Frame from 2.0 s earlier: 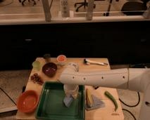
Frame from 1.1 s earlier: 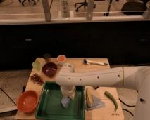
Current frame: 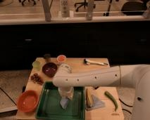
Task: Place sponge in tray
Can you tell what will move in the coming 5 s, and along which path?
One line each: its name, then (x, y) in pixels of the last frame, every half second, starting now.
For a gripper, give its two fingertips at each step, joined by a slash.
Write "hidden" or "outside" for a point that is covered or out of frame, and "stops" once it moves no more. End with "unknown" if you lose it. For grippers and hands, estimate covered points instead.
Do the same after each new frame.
blue sponge: (65, 103) (65, 103) (66, 103) (66, 103) (67, 103) (68, 102) (70, 101) stops
robot's right gripper: (69, 100)/(66, 100) (70, 100)/(65, 100) (72, 101)/(65, 100) (71, 100)/(66, 100) (73, 101)/(65, 100) (75, 101)/(64, 100) (74, 100)/(66, 100) (72, 100)/(67, 100) (71, 100)/(68, 100) stops

